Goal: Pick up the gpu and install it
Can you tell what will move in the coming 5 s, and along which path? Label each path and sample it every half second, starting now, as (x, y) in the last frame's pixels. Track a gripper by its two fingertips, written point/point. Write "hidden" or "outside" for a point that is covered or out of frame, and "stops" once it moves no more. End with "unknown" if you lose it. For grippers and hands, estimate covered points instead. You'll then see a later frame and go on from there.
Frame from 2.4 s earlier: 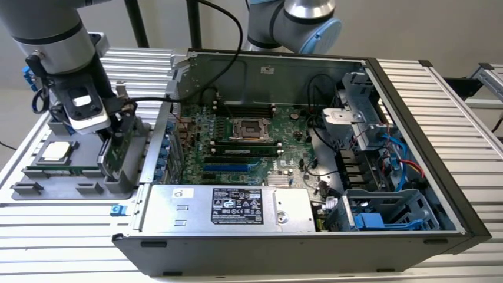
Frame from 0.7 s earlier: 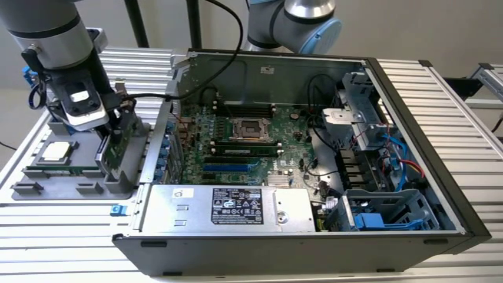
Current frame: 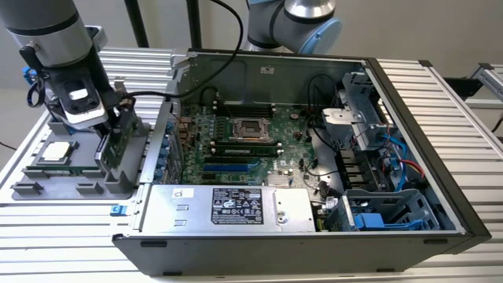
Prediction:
green graphics card: (115, 138) (114, 137) (114, 136) (113, 135) (112, 133) (112, 132) (112, 131) stops
gripper: (112, 140)/(112, 140) (111, 139)/(111, 139) (111, 138)/(111, 138) (110, 136)/(110, 136) (109, 134)/(109, 134) (108, 133)/(108, 133) (108, 132)/(108, 132) stops

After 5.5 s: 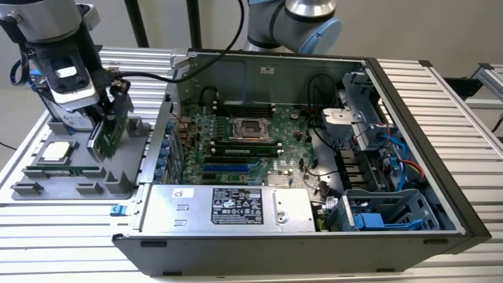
green graphics card: (109, 127) (109, 126) (109, 125) (108, 124) (108, 123) (107, 121) (106, 120) (106, 118) stops
gripper: (106, 128)/(106, 128) (105, 127)/(105, 127) (105, 126)/(105, 126) (104, 125)/(104, 125) (104, 124)/(104, 124) (103, 122)/(103, 122) (102, 121)/(102, 121) (102, 119)/(102, 119) (101, 117)/(101, 117) stops

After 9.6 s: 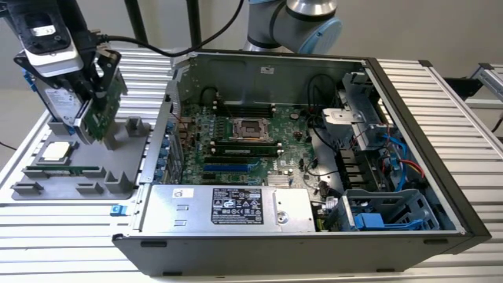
green graphics card: (101, 106) (100, 105) (100, 104) (99, 103) (99, 101) (97, 100) (97, 98) (96, 97) (95, 95) stops
gripper: (96, 107)/(96, 107) (95, 106)/(95, 106) (95, 105)/(95, 105) (94, 104)/(94, 104) (93, 102)/(93, 102) (92, 100)/(92, 100) (92, 99)/(92, 99) (91, 97)/(91, 97) (90, 96)/(90, 96) (89, 94)/(89, 94) (88, 92)/(88, 92)

